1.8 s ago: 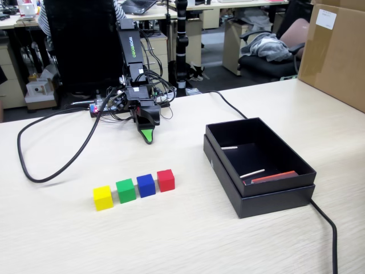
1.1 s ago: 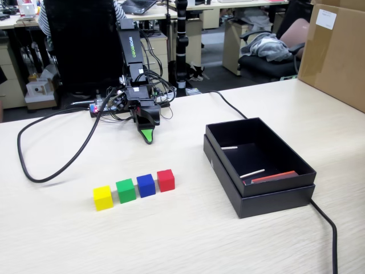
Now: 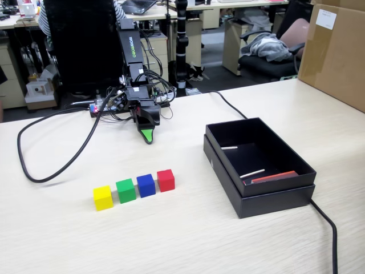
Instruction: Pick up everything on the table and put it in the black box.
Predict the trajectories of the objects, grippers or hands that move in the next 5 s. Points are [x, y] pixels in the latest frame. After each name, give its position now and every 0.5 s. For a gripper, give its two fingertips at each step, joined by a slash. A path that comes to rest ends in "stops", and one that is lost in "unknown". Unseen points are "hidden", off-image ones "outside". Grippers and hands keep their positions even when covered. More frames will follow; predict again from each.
yellow cube: [103, 198] [103, 198] [103, 198] [103, 198] [103, 198] [103, 198] [103, 197] [97, 184] [144, 146] [215, 111] [227, 135]
black robot gripper: [149, 142]/[149, 143] [149, 142]/[149, 143] [147, 142]/[147, 143] [135, 134]/[134, 138] [110, 152]/[106, 164] [99, 181]/[94, 198] [100, 191]/[96, 208] [94, 182]/[89, 196] [139, 148]/[140, 157] [208, 116]/[218, 120] [219, 136]/[229, 143]

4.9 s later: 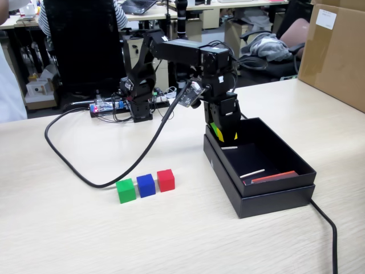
yellow cube: [226, 132] [229, 148] [230, 154] stops
green cube: [126, 191] [126, 191] [126, 191] [126, 191] [130, 174] [135, 154] [166, 139] [233, 132] [240, 133] [248, 152] [248, 152]
black robot gripper: [220, 137]/[229, 144] [217, 133]/[229, 139] [184, 141]/[194, 150] [132, 157]/[134, 172] [127, 155]/[127, 169] [133, 148]/[134, 159] [163, 141]/[167, 150] [228, 132]/[238, 140] [235, 132]/[247, 140] [210, 127]/[226, 131] [160, 134]/[168, 140]

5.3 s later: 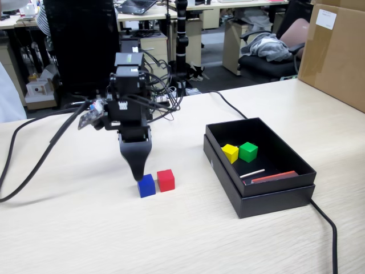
blue cube: [146, 186] [144, 176] [142, 167] [218, 112] [242, 129] [243, 140] stops
red cube: [166, 180] [166, 180] [166, 180] [166, 180] [166, 180] [166, 180] [166, 180] [166, 180] [167, 174] [198, 144] [228, 125]
black robot gripper: [137, 164]/[139, 180] [138, 165]/[139, 179] [139, 165]/[140, 177] [213, 114]/[225, 120] [236, 130]/[251, 137] [223, 139]/[243, 147] [172, 135]/[182, 143] [163, 168]/[170, 182] [163, 172]/[169, 186] [194, 144]/[203, 153] [223, 125]/[236, 133]

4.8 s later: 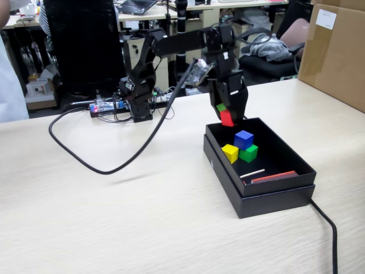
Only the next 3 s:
red cube: [229, 116] [226, 138] [227, 142] stops
black robot gripper: [224, 118]/[237, 124] [221, 137]/[233, 146] [224, 135]/[241, 145] [179, 89]/[188, 78] [152, 121]/[152, 112] [151, 130]/[151, 125] [150, 139]/[150, 138]

